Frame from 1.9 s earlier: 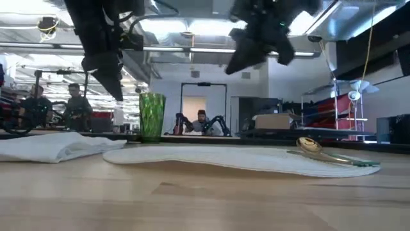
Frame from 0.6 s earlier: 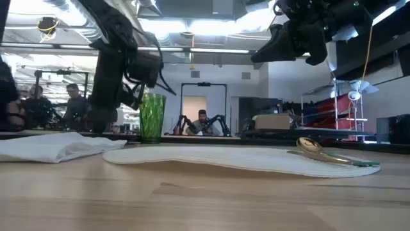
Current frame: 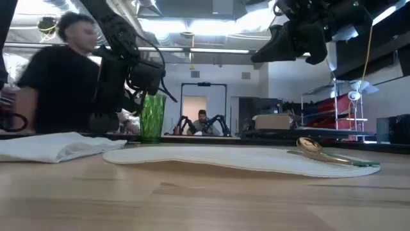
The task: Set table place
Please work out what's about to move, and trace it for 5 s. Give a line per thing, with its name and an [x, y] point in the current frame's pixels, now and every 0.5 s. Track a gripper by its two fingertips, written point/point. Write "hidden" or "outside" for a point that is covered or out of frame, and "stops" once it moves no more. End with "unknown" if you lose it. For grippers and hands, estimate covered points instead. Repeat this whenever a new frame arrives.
black plate: [97, 139] [97, 139] [98, 137] [98, 134] [97, 132] [96, 133] [95, 138] [95, 139] [94, 138] [88, 125] [107, 103]
left gripper: [101, 136]/[106, 133] [100, 137]/[106, 133] [92, 136]/[97, 133] [87, 134]/[92, 132] [85, 132]/[89, 130] [82, 132]/[87, 129] [80, 136]/[86, 133] [81, 137]/[86, 133] [75, 137]/[81, 134] [74, 119]/[78, 117] [95, 91]/[98, 89]

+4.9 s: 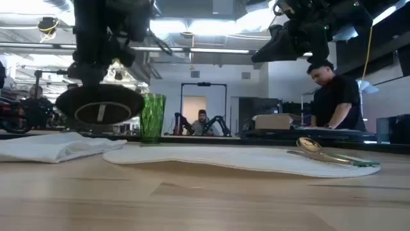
black plate: [100, 105] [136, 98] [174, 87] [206, 95] [209, 108] [207, 116] [208, 123] [209, 127] [210, 131] [211, 135] [211, 139]
left gripper: [90, 93]/[93, 90] [115, 83]/[119, 81] [138, 78]/[142, 76] [163, 96]/[167, 93] [162, 108]/[166, 105] [158, 114]/[161, 112] [158, 124]/[161, 121] [157, 127]/[162, 121] [155, 130]/[162, 121] [152, 132]/[161, 121] [148, 131]/[160, 119]
right gripper: [252, 58]/[254, 62] [252, 58]/[254, 62] [251, 60]/[254, 64] [252, 63]/[255, 67] [253, 65]/[256, 69] [254, 66]/[257, 70] [254, 68]/[258, 73] stops

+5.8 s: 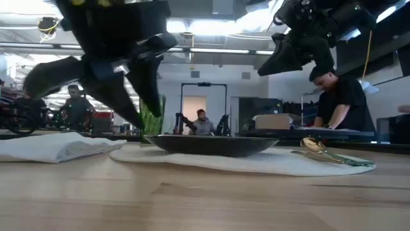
left gripper: [142, 130]/[158, 117] [142, 114]/[152, 108] [151, 89]/[157, 87] [154, 77]/[158, 75] [153, 73]/[158, 70] [153, 69]/[157, 65] [153, 69]/[157, 65] [152, 70]/[156, 66] [150, 73]/[154, 69] [146, 73]/[151, 70] [149, 64]/[154, 60]
right gripper: [258, 71]/[260, 75] [259, 72]/[262, 76] [260, 73]/[264, 77] [263, 68]/[267, 71] [268, 58]/[271, 62] [271, 51]/[274, 55] [271, 50]/[275, 54] [284, 43]/[287, 46] [293, 45]/[296, 50] [305, 37]/[308, 41] [317, 28]/[321, 32]

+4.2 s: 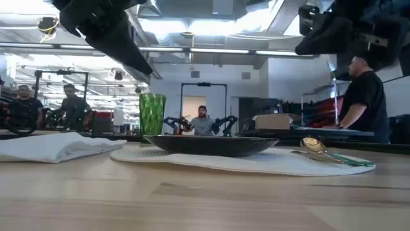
left gripper: [148, 74]/[152, 71] [145, 73]/[151, 69] [151, 58]/[156, 54] [148, 60]/[153, 56] [148, 70]/[153, 66] [148, 77]/[154, 74] [146, 82]/[152, 78] stops
right gripper: [295, 50]/[299, 55] [311, 28]/[315, 31] [322, 28]/[325, 33] [356, 44]/[360, 49] outside outside outside outside outside outside outside

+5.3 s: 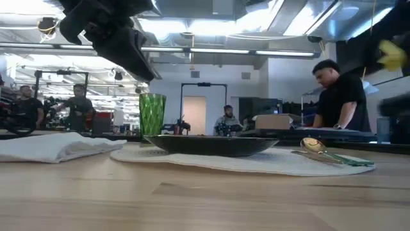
gold fork with green handle: hidden [362, 82] [279, 55] [197, 28] [146, 40] [123, 73] [111, 81] [100, 74] [93, 93] [73, 132] [66, 139]
left gripper: [149, 81]/[154, 77] [150, 76]/[155, 72] [146, 47]/[152, 43] [142, 17]/[148, 14] [135, 12]/[141, 8] [134, 12]/[140, 9] [135, 13]/[140, 10] [134, 13]/[140, 10] [133, 15]/[139, 12] [133, 15]/[139, 12] [127, 25]/[131, 22]
right gripper: outside [365, 92]/[372, 98] [279, 58]/[283, 63] [193, 24]/[195, 28] [144, 24]/[145, 30] [119, 59]/[121, 63] [110, 66]/[113, 70] [102, 53]/[106, 59] [95, 44]/[102, 57] [96, 42]/[104, 57] [118, 42]/[120, 56]

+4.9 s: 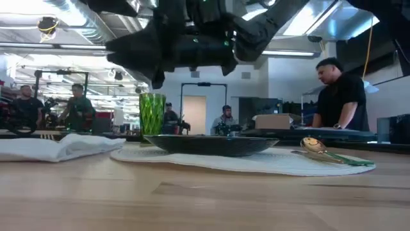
gold fork with green handle: [66, 139] [66, 139] [66, 139] [66, 139] [66, 139] [66, 139] [66, 139] [64, 138] [56, 138] [56, 136] [64, 135]
left gripper: [133, 17]/[137, 14] [103, 55]/[107, 52] [68, 84]/[74, 82] [52, 112]/[60, 112] [53, 129]/[61, 129] [54, 135]/[63, 134] [54, 138]/[62, 137] [53, 141]/[60, 140] [51, 141]/[55, 141] [52, 137]/[58, 137] [59, 130]/[67, 128]
right gripper: [105, 46]/[108, 58] [170, 27]/[168, 48] [217, 37]/[225, 45] [247, 59]/[265, 57] [258, 71]/[277, 69] [258, 74]/[277, 72] [258, 73]/[276, 72] [258, 73]/[276, 72] [258, 73]/[277, 71] [259, 72]/[279, 69] [259, 72]/[279, 69]

